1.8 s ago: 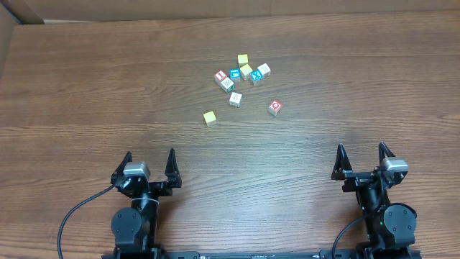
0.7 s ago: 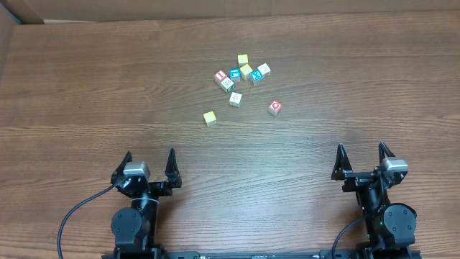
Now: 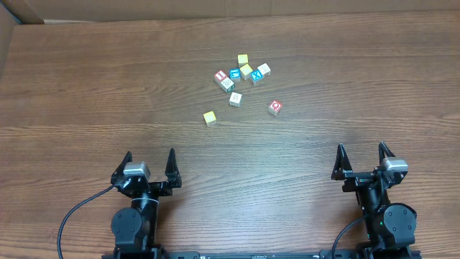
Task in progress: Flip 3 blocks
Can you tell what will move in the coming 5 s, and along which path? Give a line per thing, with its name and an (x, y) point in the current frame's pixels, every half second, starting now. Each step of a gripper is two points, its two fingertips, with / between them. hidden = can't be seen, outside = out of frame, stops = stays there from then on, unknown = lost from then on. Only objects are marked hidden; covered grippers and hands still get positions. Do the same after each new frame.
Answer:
robot's left gripper: (133, 153)/(170, 151) (133, 153)/(170, 151) (133, 153)/(170, 151) (133, 153)/(170, 151) (132, 153)/(170, 151) (132, 153)/(170, 151) (132, 153)/(170, 151) (132, 153)/(170, 151) (112, 149)/(157, 147) (124, 112)/(167, 109) (175, 123)/(175, 123)

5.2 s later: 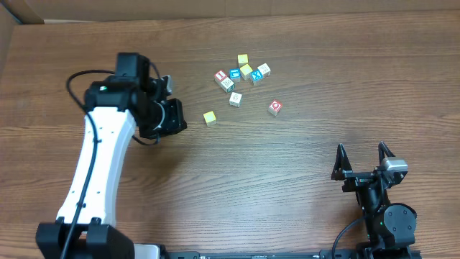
letter block with yellow and blue faces: (210, 118) hidden hidden hidden hidden hidden hidden (216, 164) hidden hidden (236, 196)
robot's left gripper: (184, 126)/(184, 126) (192, 130)/(217, 126) (196, 126)/(229, 121) (205, 123)/(219, 121) (205, 118)/(218, 116) (209, 116)/(210, 115) (194, 128)/(195, 128) (208, 152)/(209, 152) (218, 156)/(219, 156) (207, 157)/(236, 155) (218, 161)/(219, 161)

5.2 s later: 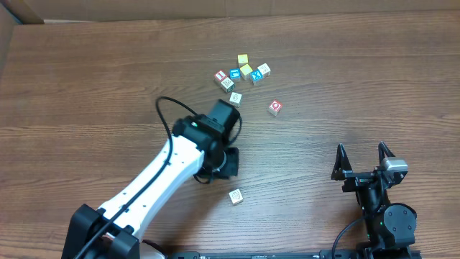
letter block with yellow and blue faces: (236, 196) (237, 197) (239, 198) (240, 199) (241, 200) (236, 194) (220, 170) (204, 175) (203, 176) hidden (213, 165)
robot's left gripper: (225, 174)/(229, 174) (225, 189)/(249, 189) (234, 192)/(248, 190) (220, 204)/(252, 200) (231, 196)/(247, 196) (236, 196)/(240, 196) (221, 159)/(234, 161) (212, 160)/(235, 163) (193, 170)/(212, 171) (197, 181)/(209, 182) (205, 169)/(213, 169)

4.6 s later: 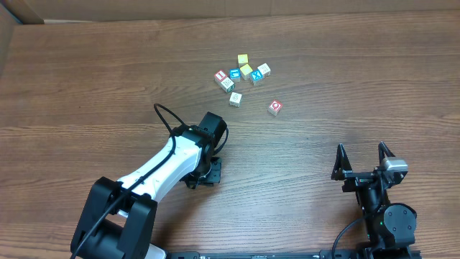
letter block with yellow and blue faces: hidden (213, 165) (212, 175) (213, 181) (217, 179) (223, 176) (228, 175) stops
robot's left gripper: (200, 181)/(207, 182) (203, 168)/(218, 168) (198, 164)/(233, 165) (207, 182)/(208, 182) (201, 187)/(205, 186) (213, 182)/(214, 182) (219, 177)/(219, 177) (166, 111)/(187, 100) (139, 111)/(168, 92) stops
robot's right gripper: (340, 146)/(378, 144) (340, 146)/(378, 144) (340, 146)/(378, 144) (340, 146)/(378, 144) (340, 146)/(378, 144) (340, 146)/(378, 144) (340, 146)/(378, 144) (340, 146)/(378, 144) (340, 146)/(378, 144) (340, 146)/(378, 144) (325, 152)/(361, 139)

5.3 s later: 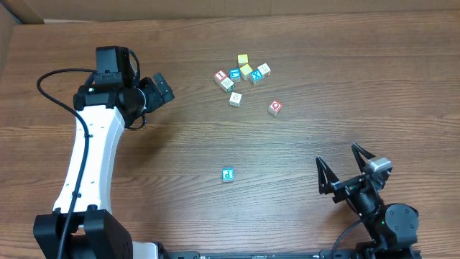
letter block with red face: (275, 107) (275, 107) (275, 107) (275, 107) hidden hidden (275, 86) hidden hidden hidden hidden
robot's right gripper: (318, 158)/(352, 145) (333, 119)/(373, 112) (298, 103)/(327, 107) (278, 119)/(303, 121) (270, 114)/(296, 115) (267, 113)/(293, 115) (272, 109)/(282, 110) (263, 100)/(286, 101) (262, 76)/(285, 77) (270, 83)/(279, 83) (277, 97)/(286, 97)

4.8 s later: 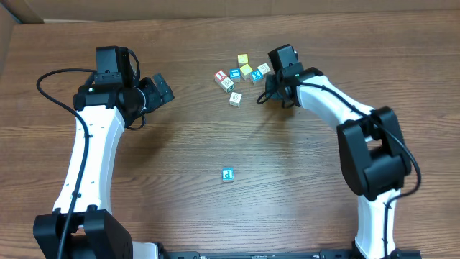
letter block with red face: hidden (277, 127) (263, 144) (262, 143) (261, 143) (260, 142) (259, 142) (259, 142) (261, 147) (267, 150) (259, 154)
robot's right gripper: (275, 89)/(283, 89) (272, 128)/(281, 128) (241, 150)/(274, 147) (244, 138)/(277, 135) (255, 132)/(273, 133) (255, 140)/(269, 141) (249, 138)/(268, 140) (252, 142)/(267, 145) (259, 144)/(268, 145) (264, 148)/(272, 149) (256, 152)/(264, 153)

